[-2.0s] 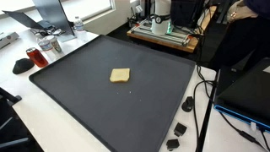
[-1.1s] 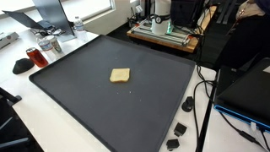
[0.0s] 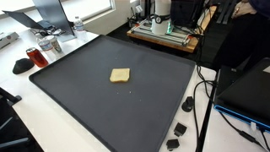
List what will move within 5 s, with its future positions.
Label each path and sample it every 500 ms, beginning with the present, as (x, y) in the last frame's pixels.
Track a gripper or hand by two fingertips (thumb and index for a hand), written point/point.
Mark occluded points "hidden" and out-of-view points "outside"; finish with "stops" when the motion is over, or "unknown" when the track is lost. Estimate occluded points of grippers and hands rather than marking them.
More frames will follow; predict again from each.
human hand: outside (249, 6)/(235, 13) (195, 0)/(184, 1) outside outside outside (189, 1)/(179, 2) (219, 3)/(209, 7) (221, 10)/(211, 18) outside outside
gripper: outside outside outside outside outside outside outside outside outside (129, 5)/(135, 5) (130, 6)/(135, 5)

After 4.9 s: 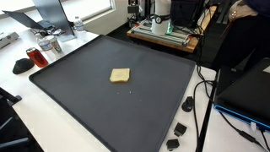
gripper: (129, 4)/(135, 4) (129, 21)/(134, 21) (130, 47)/(134, 48) (131, 61)/(134, 64) (127, 66)/(129, 70) (125, 68)/(126, 71) (118, 72)/(119, 76) (117, 76)/(118, 80) (104, 77)/(105, 80) (96, 70)/(97, 72) (91, 64)/(93, 66)

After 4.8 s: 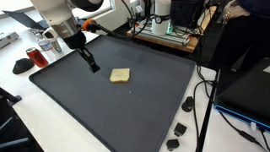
gripper: (92, 65)/(94, 67) (93, 67)/(95, 68) (100, 69)/(102, 70) (105, 65)/(107, 65) (111, 58)/(113, 59) (117, 53)/(119, 53) (119, 50)/(121, 51) (117, 47)/(119, 48) (106, 39)/(108, 40) (112, 27)/(116, 29) (117, 41)/(121, 43)

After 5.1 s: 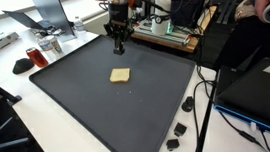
human hand: (266, 8)/(260, 19) (262, 8)/(254, 19) outside outside outside outside outside outside outside outside outside
gripper: (117, 47)/(121, 48) (118, 61)/(122, 62) (118, 64)/(122, 64) (120, 66)/(123, 67) (119, 68)/(122, 69) (118, 69)/(121, 70) (117, 72)/(120, 74) stops

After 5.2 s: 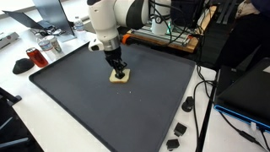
slice of white bread: (120, 76) (120, 76) (120, 76) (120, 76) (120, 76) (123, 74) (128, 72) stops
gripper: (118, 73)/(120, 74) (118, 73)/(121, 74) (118, 73)/(120, 74) (118, 73)/(120, 74) (118, 73)/(120, 74) (122, 71)/(125, 72) (126, 65)/(129, 66) (127, 60)/(129, 61) (128, 58)/(131, 60) (131, 55)/(134, 58) (130, 62)/(132, 65)

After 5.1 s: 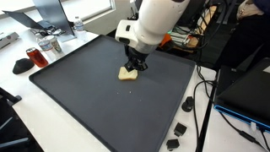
gripper: (129, 63)/(131, 67) (125, 67)/(127, 71) (125, 70)/(127, 74) (127, 74)/(128, 78) (121, 76)/(122, 80) (112, 75)/(113, 78) (110, 69)/(112, 71) (111, 69)/(113, 70) (113, 68)/(115, 69) (115, 66)/(116, 66) (116, 64)/(117, 64)

